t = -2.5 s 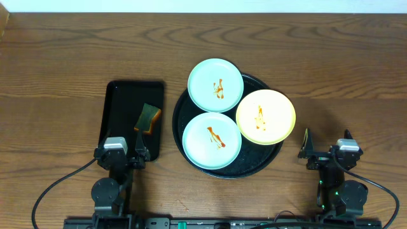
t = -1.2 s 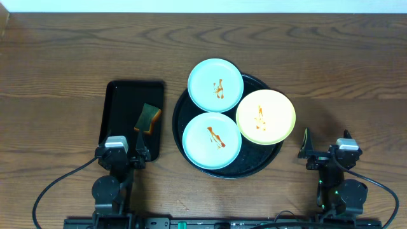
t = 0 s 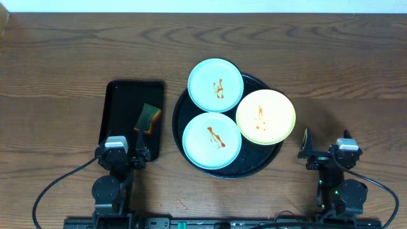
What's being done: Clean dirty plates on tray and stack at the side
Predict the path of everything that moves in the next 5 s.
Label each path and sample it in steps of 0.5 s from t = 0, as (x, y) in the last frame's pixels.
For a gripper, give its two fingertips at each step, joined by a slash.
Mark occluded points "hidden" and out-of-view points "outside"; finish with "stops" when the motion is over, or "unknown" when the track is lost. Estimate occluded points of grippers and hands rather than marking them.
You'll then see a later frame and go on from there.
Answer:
robot's left gripper: (113, 133)/(140, 132) (113, 133)/(140, 132) (113, 133)/(140, 132) (116, 140)/(142, 137) (113, 130)/(140, 125) (113, 128)/(140, 123) (116, 111)/(143, 106) (131, 118)/(149, 116) (137, 123)/(153, 122) (137, 118)/(154, 118) (143, 121)/(148, 121)
robot's right gripper: (307, 129)/(343, 132) (308, 129)/(343, 132) (308, 129)/(343, 132) (304, 131)/(336, 135) (300, 125)/(332, 129) (298, 118)/(331, 120) (294, 114)/(325, 113) stops

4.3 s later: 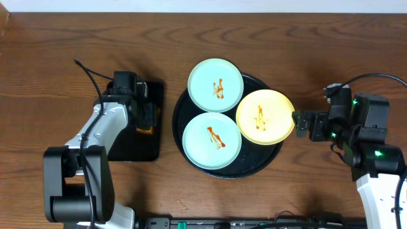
green and orange sponge: (148, 119) (148, 119) (146, 118) (144, 118) (142, 118) (142, 118) (143, 118) (143, 116) (158, 110) (201, 114) (244, 118)
yellow plate: (266, 117) (266, 117) (266, 117) (266, 117) (266, 117) (263, 118) (262, 127) stops
robot's left gripper: (136, 119)/(154, 118) (139, 119)/(152, 119) (145, 123)/(146, 123) (139, 112)/(140, 112) (139, 118)/(141, 118) (139, 118)/(141, 118) (139, 118)/(141, 118) (140, 118)/(141, 117) (153, 98)/(154, 98) (195, 93)/(195, 93) (245, 114)/(246, 114)
robot's right gripper: (293, 113)/(325, 113) (293, 113)/(325, 113) (294, 114)/(324, 114) (291, 112)/(310, 113) (282, 119)/(294, 120) (286, 121)/(289, 122) (287, 124)/(287, 124) (289, 125)/(289, 125) stops

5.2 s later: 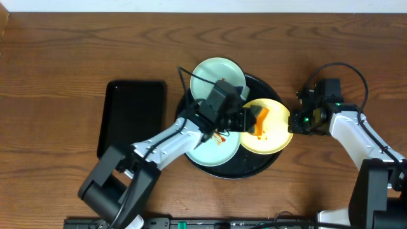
green and orange sponge: (258, 121) (265, 130) (270, 113) (266, 128) (261, 129) (251, 118) (259, 122) (259, 117) (251, 114) (251, 136) (250, 124)
yellow plate: (265, 127) (265, 127) (265, 127) (265, 127) (264, 128) (264, 128) (264, 130) (264, 130) (264, 130) (265, 137) (264, 133)
robot's left gripper: (256, 121)/(257, 121) (263, 131)/(264, 131) (267, 111)/(268, 112) (271, 129)/(272, 130) (262, 127)/(263, 127) (246, 126)/(247, 126) (269, 122)/(270, 123) (260, 117)/(261, 117) (248, 111)/(249, 111) (254, 138)/(255, 138) (261, 132)/(262, 133)

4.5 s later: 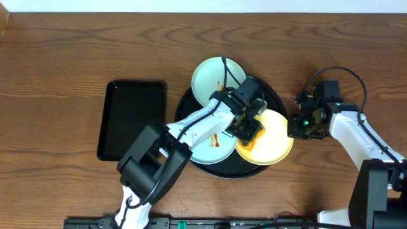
green and orange sponge: (251, 136) (250, 124) (248, 112) (216, 106) (191, 100) (178, 97) (164, 94) stops
yellow plate: (265, 137) (264, 133) (264, 128) (271, 117) (275, 110) (275, 107) (275, 104) (314, 104) (338, 108) (335, 110) (331, 111)
robot's left gripper: (254, 138)/(255, 138) (261, 132)/(262, 133) (246, 108)/(247, 108) (221, 107)/(222, 107) (179, 97)/(181, 97) (162, 93)/(163, 93) stops
robot's right gripper: (289, 131)/(289, 131) (289, 130)/(289, 130) (290, 127)/(290, 127) (300, 110)/(300, 110) (307, 102)/(307, 102) (301, 95)/(301, 95) (298, 97)/(298, 97) (346, 108)/(346, 108) (372, 123)/(372, 123) (349, 111)/(357, 120) (289, 114)/(299, 118)

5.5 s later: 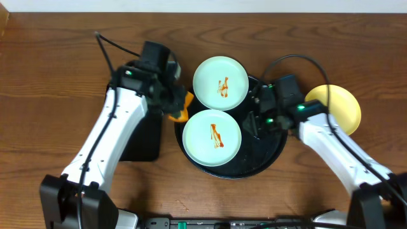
green and orange sponge: (181, 106) (195, 128) (212, 130) (219, 135) (223, 137) (223, 141) (200, 128) (195, 129) (202, 136) (194, 134) (175, 125)
robot's left gripper: (179, 106)/(180, 106) (195, 127)/(196, 127) (211, 133)/(212, 133) (220, 136)/(221, 136) (224, 138)/(225, 138) (220, 141)/(222, 141) (196, 128)/(197, 128) (192, 123)/(193, 123) (205, 136)/(206, 136) (186, 131)/(187, 131) (178, 116)/(179, 116)
robot's right gripper: (243, 125)/(250, 123) (238, 134)/(239, 134) stops

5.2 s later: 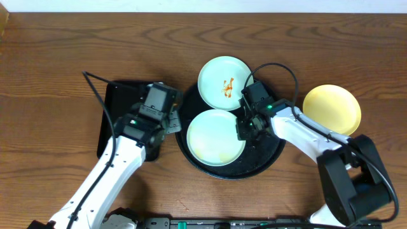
green and orange sponge: (168, 121) (150, 117) (150, 117) (150, 117) (150, 117) (150, 117) (150, 117) (145, 113) (141, 109) (138, 109) (141, 118)
mint plate with sauce streak: (216, 137) (251, 118) (266, 104) (278, 94) (295, 98) (325, 103) (331, 111) stops
robot's left gripper: (165, 118)/(166, 118) (146, 116)/(147, 116) (146, 116)/(147, 116) (146, 117)/(147, 116) (146, 117)/(147, 116) (146, 116)/(147, 116) (145, 117)/(147, 117) (135, 115)/(136, 115) (138, 121)/(139, 121) (133, 109)/(135, 108) (139, 120)/(140, 120)
robot's right gripper: (243, 132)/(243, 132) (278, 111)/(278, 111) (292, 96)/(292, 96) (301, 89)/(301, 89) (318, 93)/(318, 93) (366, 112)/(366, 112) (350, 112)/(361, 118) (319, 109)/(329, 114) (311, 109)/(321, 113) (310, 109)/(321, 114) (303, 108)/(314, 112)

